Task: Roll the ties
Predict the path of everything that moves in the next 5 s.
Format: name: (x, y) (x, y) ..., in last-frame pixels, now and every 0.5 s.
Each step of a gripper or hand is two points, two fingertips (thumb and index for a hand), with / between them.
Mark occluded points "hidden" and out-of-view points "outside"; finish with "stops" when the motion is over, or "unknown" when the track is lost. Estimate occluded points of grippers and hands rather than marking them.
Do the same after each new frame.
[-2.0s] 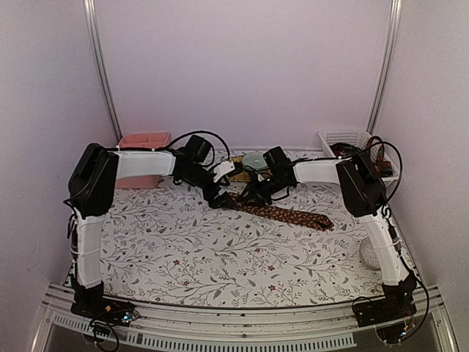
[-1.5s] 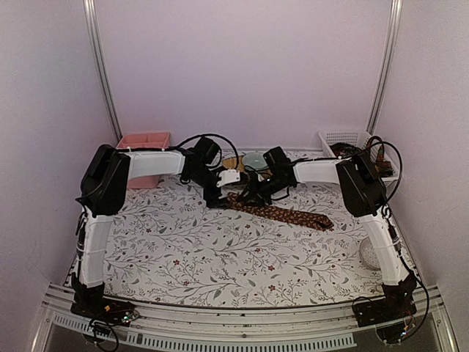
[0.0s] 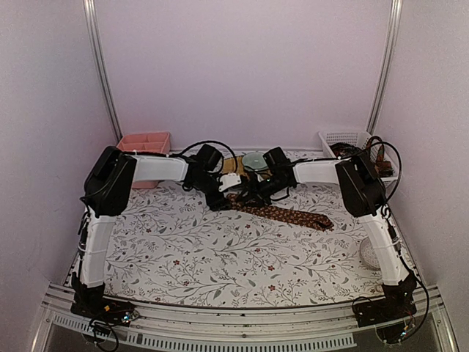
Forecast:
brown floral tie: (277, 213) (277, 212) (276, 212) (276, 212) (277, 213) (278, 213) (276, 212) (268, 207) (265, 205) (269, 213) (274, 225)
robot's left gripper: (227, 193)/(231, 210) (214, 197)/(222, 202) (222, 203)/(230, 200) (227, 202)/(234, 198) (229, 204)/(234, 200) (230, 204)/(231, 202) (227, 203)/(229, 201) (222, 194)/(225, 193) (222, 193)/(225, 193) (223, 196)/(226, 196) (232, 206)/(235, 208)
robot's right gripper: (237, 202)/(241, 205) (235, 201)/(239, 205) (235, 201)/(239, 205) (235, 201)/(238, 205) (234, 201)/(238, 205) (233, 201)/(239, 206) (239, 203)/(249, 207) (258, 210)/(269, 206) (270, 212)/(282, 205) (273, 230)/(283, 223) (286, 245)/(296, 238)

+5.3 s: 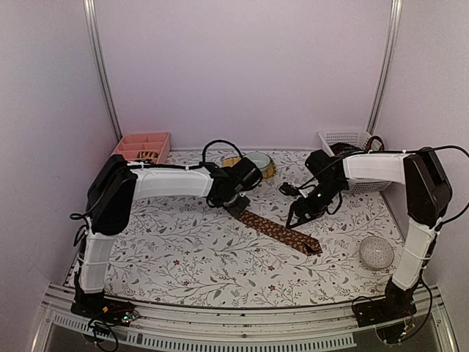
robot's left gripper: (232, 202)/(235, 204) (232, 208)/(234, 211) (231, 206)/(233, 209) (230, 204)/(232, 207) (234, 208)/(236, 211) (238, 209)/(242, 216) (238, 203)/(246, 217) (243, 189)/(262, 213) (209, 178)/(234, 187) (216, 201)/(234, 202) (227, 203)/(242, 202)
robot's right gripper: (288, 227)/(299, 223) (295, 209)/(305, 210) (294, 209)/(304, 210) (294, 211)/(304, 213) (293, 210)/(303, 213) (293, 211)/(303, 213) (293, 211)/(303, 213) (286, 191)/(296, 195) (258, 195)/(271, 200) (248, 205)/(259, 210) (247, 209)/(254, 214)

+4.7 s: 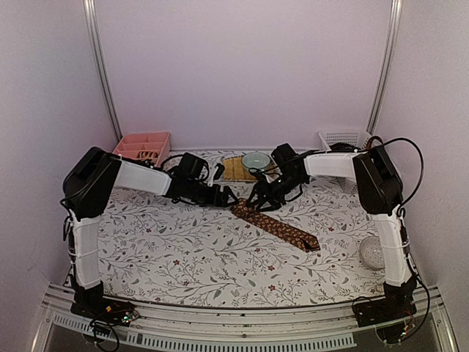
brown floral tie: (275, 227) (275, 227) (275, 227) (275, 227) (275, 227) (275, 227) (274, 226) (272, 223) (269, 221) (265, 220) (261, 219)
hand on the right: outside outside outside outside outside outside outside outside (428, 303)/(416, 306) (424, 284)/(410, 296) (423, 280)/(410, 295)
robot's left gripper: (220, 202)/(237, 202) (229, 205)/(243, 203) (234, 208)/(246, 205) (236, 211)/(245, 208) (238, 211)/(245, 209) (240, 211)/(243, 210) (241, 209)/(245, 208) (239, 207)/(244, 207) (238, 202)/(243, 204) (231, 201)/(237, 204) (229, 195)/(234, 199)
robot's right gripper: (246, 206)/(256, 211) (247, 211)/(253, 214) (248, 212)/(253, 215) (249, 214)/(253, 216) (249, 214)/(253, 217) (246, 212)/(253, 216) (253, 210)/(266, 212) (266, 210)/(278, 207) (266, 209)/(279, 202) (266, 206)/(278, 196) (264, 202)/(276, 193)

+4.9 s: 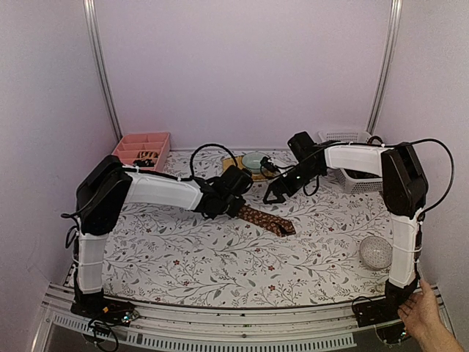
hand on the left: outside outside outside outside outside outside outside outside outside (56, 265)/(81, 290) (72, 274)/(85, 296)
hand on the right: (423, 281)/(410, 295) (426, 277)/(410, 295) (437, 297)/(419, 301) outside outside outside outside outside outside outside outside
robot's left gripper: (228, 195)/(234, 199) (229, 199)/(234, 204) (229, 200)/(233, 204) (232, 202)/(241, 211) (230, 197)/(250, 217) (220, 190)/(246, 207) (202, 188)/(223, 190) (213, 198)/(229, 196) (217, 200)/(232, 198) (220, 201)/(234, 199) (229, 202)/(238, 202)
robot's right gripper: (264, 202)/(276, 193) (265, 198)/(276, 192) (268, 179)/(277, 182) (267, 179)/(276, 184) (263, 183)/(274, 190) (252, 188)/(266, 195) (243, 198)/(256, 205) (240, 208)/(248, 212) (240, 211)/(246, 215) stops

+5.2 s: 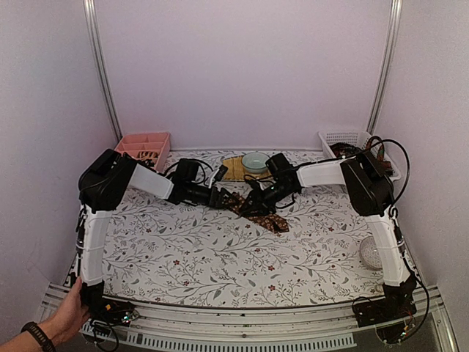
hand on the left: (79, 279)/(87, 299) (53, 276)/(74, 290) (14, 316)/(34, 306) outside outside outside outside outside outside outside outside
robot's right gripper: (241, 211)/(245, 215) (241, 211)/(246, 215) (241, 210)/(247, 215) (243, 211)/(251, 213) (249, 211)/(259, 205) (249, 220)/(256, 212) (249, 222)/(255, 215) (245, 227)/(250, 220) (245, 235)/(251, 228) (258, 204)/(266, 207) (250, 190)/(258, 201)

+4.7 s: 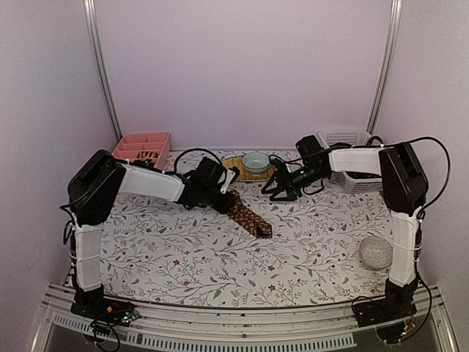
robot's left gripper: (227, 200)/(234, 204) (234, 203)/(240, 209) (235, 203)/(241, 209) (238, 206)/(242, 211) (238, 207)/(243, 214) (230, 200)/(250, 222) (218, 194)/(236, 200) (214, 200)/(231, 201) (147, 154)/(170, 152) (143, 172)/(164, 170) (153, 175)/(175, 174)
robot's right gripper: (261, 193)/(270, 200) (246, 195)/(255, 207) (244, 195)/(251, 209) (244, 198)/(248, 213) (242, 206)/(246, 216) (243, 212)/(247, 221) stops

